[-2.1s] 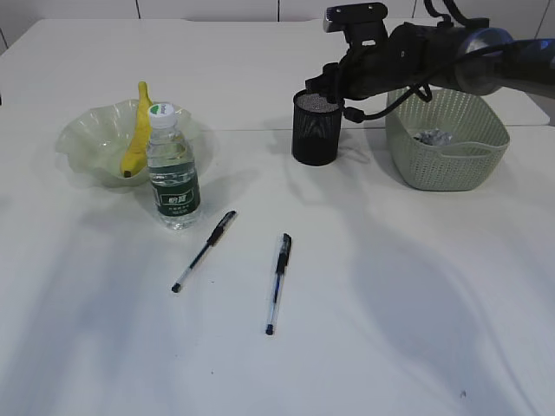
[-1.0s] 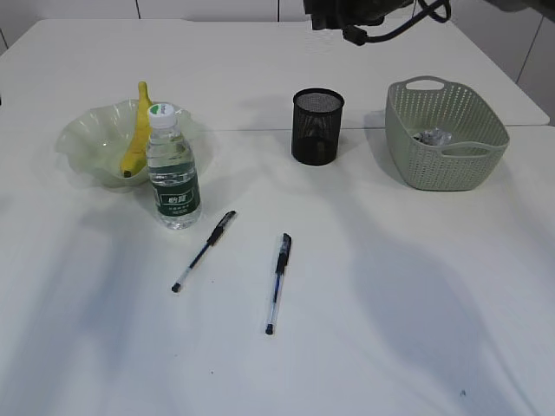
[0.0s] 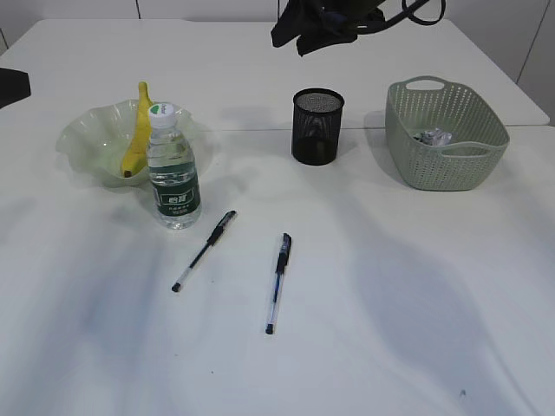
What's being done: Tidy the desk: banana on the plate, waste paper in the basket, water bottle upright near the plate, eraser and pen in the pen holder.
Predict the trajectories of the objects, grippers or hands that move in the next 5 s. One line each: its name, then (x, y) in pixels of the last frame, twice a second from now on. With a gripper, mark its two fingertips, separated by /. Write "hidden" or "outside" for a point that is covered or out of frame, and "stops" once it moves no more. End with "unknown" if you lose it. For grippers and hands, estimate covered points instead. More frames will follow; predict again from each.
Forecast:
robot's left gripper: outside/(26, 83) outside/(13, 90) outside outside outside outside outside outside outside stops
robot's right gripper: (279, 40)/(299, 48) (318, 55)/(342, 64) (287, 128)/(313, 132) (278, 157)/(303, 163) (271, 184)/(296, 191) (266, 203)/(290, 210) (256, 209)/(281, 215) (265, 204)/(290, 209) (277, 207)/(303, 209) (268, 220)/(295, 222) (272, 238)/(298, 240)

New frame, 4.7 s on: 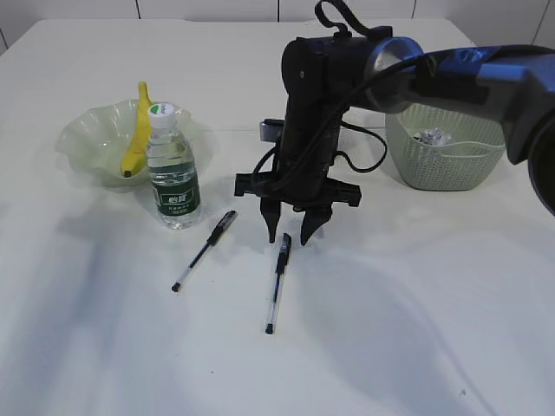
robot's right gripper: (272, 237)/(298, 239) (273, 237)/(300, 239) (275, 242)/(302, 244) (277, 241)/(303, 243) (277, 240)/(303, 243) (273, 251)/(300, 255) (274, 251)/(300, 254) stops

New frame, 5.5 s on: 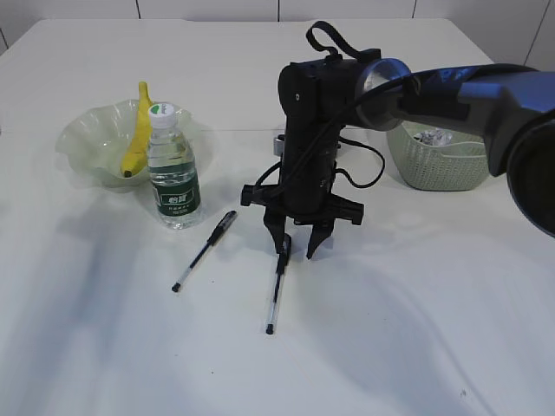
robot's right gripper: (279, 248)/(305, 253) (279, 248)/(306, 253) (274, 250)/(300, 255) (270, 245)/(296, 250) (268, 241)/(294, 247) (270, 239)/(295, 244) (270, 246)/(295, 252) (282, 250)/(307, 254) (280, 251)/(306, 255) (276, 253)/(296, 258) (285, 255)/(301, 259)

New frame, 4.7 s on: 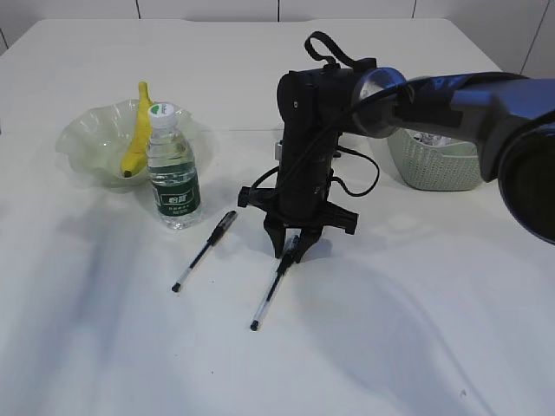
black gel pen: (275, 283) (276, 282) (281, 263) (286, 217) (290, 153) (295, 96) (306, 67) (318, 38) (324, 31) (324, 58) (324, 85)
robot's left gripper: outside outside outside outside outside outside outside/(2, 134) stops
robot's right gripper: (278, 254)/(295, 258) (286, 256)/(300, 259) (289, 250)/(297, 251) (287, 194)/(294, 195) (292, 132)/(299, 133) (296, 43)/(304, 44) outside outside outside (325, 29)/(332, 29) (326, 36)/(332, 35)

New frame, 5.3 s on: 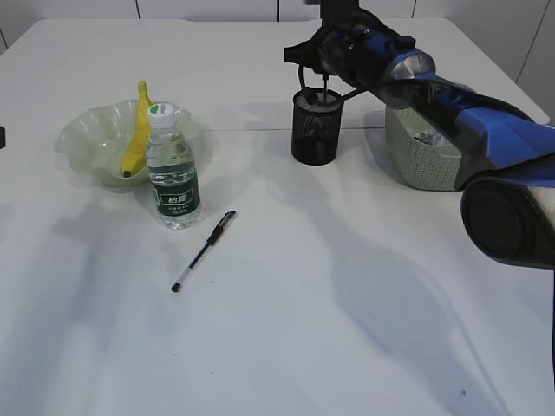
robot's right gripper: (324, 54)/(329, 54) (324, 54)/(329, 54) (325, 53)/(330, 52) (326, 58)/(332, 57) (318, 66)/(333, 64) (320, 57)/(337, 56) (303, 42)/(320, 39) (304, 26)/(319, 21) (310, 5)/outside outside outside

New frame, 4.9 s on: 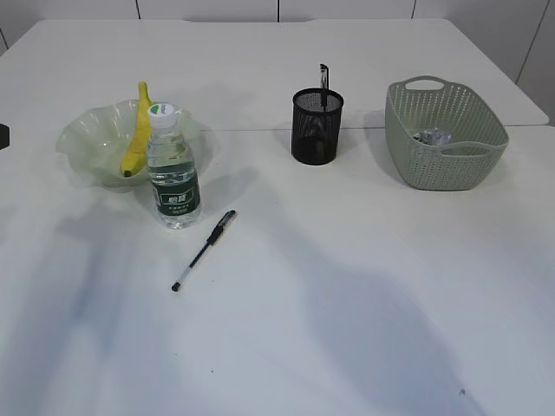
robot's left gripper: outside/(6, 134) outside/(9, 133) outside/(16, 131) outside/(14, 112) outside/(17, 109) outside/(19, 113) outside/(21, 116) stops
robot's right gripper: outside outside outside outside (396, 140)/(418, 127) (341, 194)/(359, 195) (323, 231)/(339, 234) (321, 212)/(338, 216) (317, 230)/(334, 234) (298, 209)/(314, 214) (291, 211)/(306, 218)

